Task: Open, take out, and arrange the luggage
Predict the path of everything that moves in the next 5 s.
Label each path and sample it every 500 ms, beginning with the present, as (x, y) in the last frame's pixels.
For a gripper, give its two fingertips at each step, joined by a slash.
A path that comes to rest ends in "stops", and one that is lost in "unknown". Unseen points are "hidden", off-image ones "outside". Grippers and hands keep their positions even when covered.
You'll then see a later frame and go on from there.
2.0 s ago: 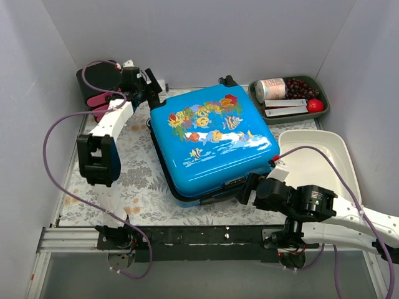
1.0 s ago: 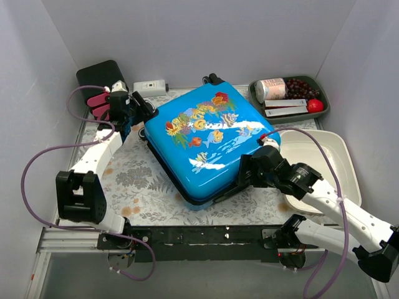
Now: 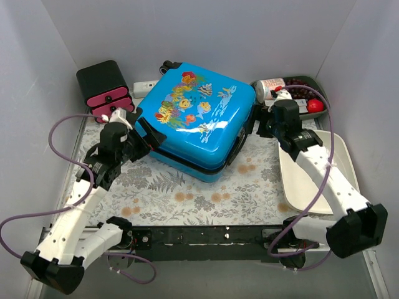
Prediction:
blue fish-print suitcase: (194, 121) (194, 121) (194, 121) (195, 126) (196, 131) stops
robot's left gripper: (147, 148)/(165, 136) (119, 104)/(139, 91) (134, 107)/(152, 98) (140, 123)/(157, 117) (138, 139)/(155, 128) (141, 130)/(156, 117) (142, 128)/(157, 114) (141, 127)/(157, 113) (127, 124)/(145, 110) (125, 133)/(142, 119) (128, 135)/(144, 121)
robot's right gripper: (244, 125)/(264, 127) (248, 141)/(265, 147) (242, 145)/(259, 151) (257, 136)/(275, 142) (248, 131)/(260, 138) (242, 122)/(251, 129) (240, 118)/(250, 125) (241, 118)/(249, 123) (262, 120)/(271, 126) (252, 130)/(254, 131) (248, 129)/(249, 130)

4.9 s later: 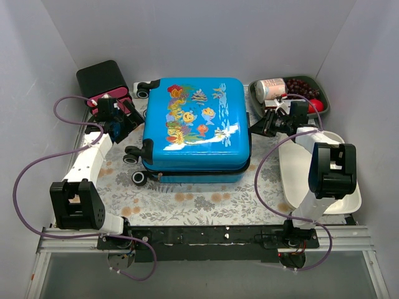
blue fish-print suitcase: (195, 130) (195, 129) (198, 128) (200, 128) (200, 128) (201, 127) (204, 126) stops
robot's left gripper: (128, 135)/(144, 120) (128, 135)/(144, 121) (127, 134)/(142, 119) (132, 148)/(148, 134) (126, 150)/(143, 138) (153, 183)/(165, 174) (164, 180)/(173, 173) (170, 176)/(177, 172) (170, 173)/(176, 170) (174, 171)/(175, 171) (172, 171)/(173, 171)
robot's right gripper: (249, 129)/(250, 130) (247, 127)/(247, 128) (250, 118)/(251, 119) (268, 125)/(282, 133) (268, 133)/(283, 137) (261, 135)/(276, 136) (258, 136)/(273, 135) (260, 137)/(275, 135) (261, 137)/(276, 135) (261, 137)/(276, 136) (229, 155)/(243, 142)

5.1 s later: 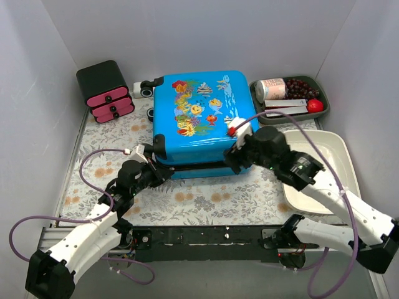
blue fish-print suitcase: (205, 125) (203, 124) (203, 124) (203, 124) (203, 124) (203, 124) (206, 123) (210, 123) (219, 123) (222, 123) (222, 123)
robot's left gripper: (172, 171)/(172, 171) (165, 168)/(165, 168) (166, 169)/(167, 168) (167, 170)/(168, 169) (168, 170)/(168, 169) (166, 169)/(167, 168) (164, 169)/(165, 168) (159, 169)/(159, 168) (145, 170)/(146, 169) (174, 173)/(182, 173) (180, 171)/(186, 175)
robot's right gripper: (224, 159)/(237, 144) (188, 161)/(193, 138) (147, 161)/(144, 138) (144, 156)/(140, 134) (147, 152)/(144, 132) (141, 146)/(141, 135) (145, 147)/(147, 135) (149, 148)/(152, 136) (169, 151)/(172, 138) stops

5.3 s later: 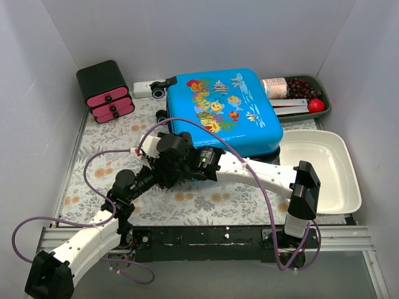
robot's left gripper: (176, 168)/(183, 171) (175, 166)/(182, 169) (173, 162)/(181, 164) (177, 163)/(183, 165) (181, 164)/(182, 164) (172, 157)/(173, 157) (171, 150)/(172, 149) (152, 140)/(153, 140) (150, 127)/(165, 118) (171, 148)/(185, 146) (188, 166)/(195, 167)
robot's right gripper: (166, 152)/(171, 139) (161, 146)/(168, 133) (161, 147)/(168, 134) (161, 146)/(168, 133) (163, 146)/(171, 133) (164, 149)/(171, 136) (171, 158)/(179, 145) (190, 151)/(190, 151) (175, 163)/(187, 144) (215, 152)/(237, 147) (244, 146)/(265, 149)

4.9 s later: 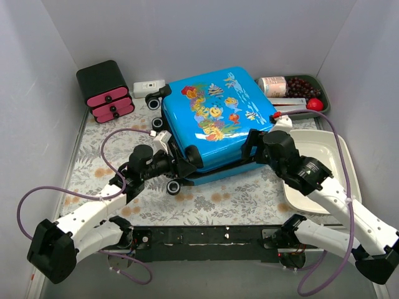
blue fish-print suitcase: (217, 126) (208, 127) (200, 127) (198, 127) (202, 129) (203, 129) (203, 129) (202, 129) (199, 130) (193, 129) (188, 129)
robot's left gripper: (188, 166)/(196, 167) (177, 172)/(185, 171) (196, 177)/(205, 176) (234, 174)/(247, 173) (237, 178)/(258, 179) (192, 181)/(213, 177) (182, 191)/(203, 185) (183, 192)/(203, 185) (191, 183)/(211, 181) (204, 176)/(224, 179) (200, 171)/(221, 174)
robot's right gripper: (242, 146)/(264, 149) (244, 154)/(264, 157) (243, 142)/(262, 145) (249, 130)/(268, 132) (261, 125)/(283, 128) (228, 175)/(248, 169) (231, 178)/(254, 177) (233, 174)/(246, 174) (233, 172)/(246, 171) (221, 168)/(235, 166) (221, 173)/(233, 171)

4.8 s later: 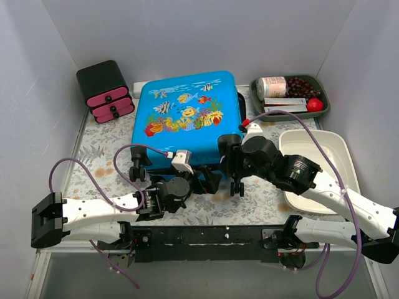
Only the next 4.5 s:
blue fish-print suitcase: (188, 127) (188, 130) (188, 131) (188, 131) (188, 131) (189, 132) (190, 132) (188, 134) (183, 136) (177, 138)
robot's left gripper: (200, 171)/(221, 174) (202, 171)/(224, 174) (218, 174)/(236, 181) (201, 176)/(222, 179) (203, 176)/(220, 177) (205, 175)/(215, 176) (214, 173)/(216, 173) (197, 180)/(198, 180) (178, 187)/(180, 186) (164, 189)/(165, 189)
robot's right gripper: (219, 166)/(232, 164) (220, 172)/(232, 171) (220, 173)/(232, 172) (221, 174)/(232, 173) (221, 174)/(232, 174) (221, 174)/(232, 174) (223, 174)/(235, 173) (231, 173)/(244, 172) (241, 168)/(253, 168) (268, 144)/(268, 144)

